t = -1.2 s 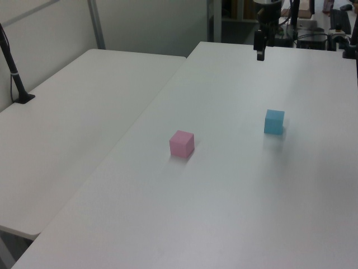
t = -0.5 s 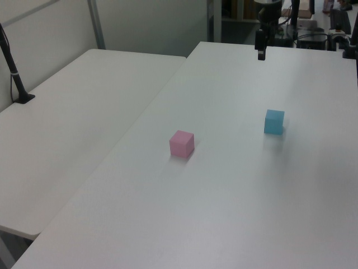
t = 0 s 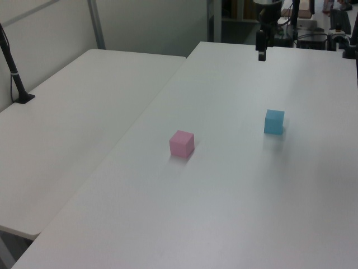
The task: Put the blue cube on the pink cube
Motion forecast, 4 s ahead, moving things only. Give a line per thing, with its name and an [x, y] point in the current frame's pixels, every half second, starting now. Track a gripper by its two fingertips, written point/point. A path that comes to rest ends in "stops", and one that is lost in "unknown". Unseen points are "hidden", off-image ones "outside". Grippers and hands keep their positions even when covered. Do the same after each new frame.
blue cube: [274, 122] [274, 122] [274, 122] [271, 119] [254, 103] [217, 100] [193, 122] [185, 127] [182, 131]
gripper: [270, 47]/[263, 61] [272, 69]/[267, 83] [277, 107]/[275, 123] [277, 113]/[277, 123] [260, 89]/[257, 97] [220, 91]/[217, 98] [194, 118]/[190, 127] [191, 119]/[186, 127] [192, 113]/[184, 129]

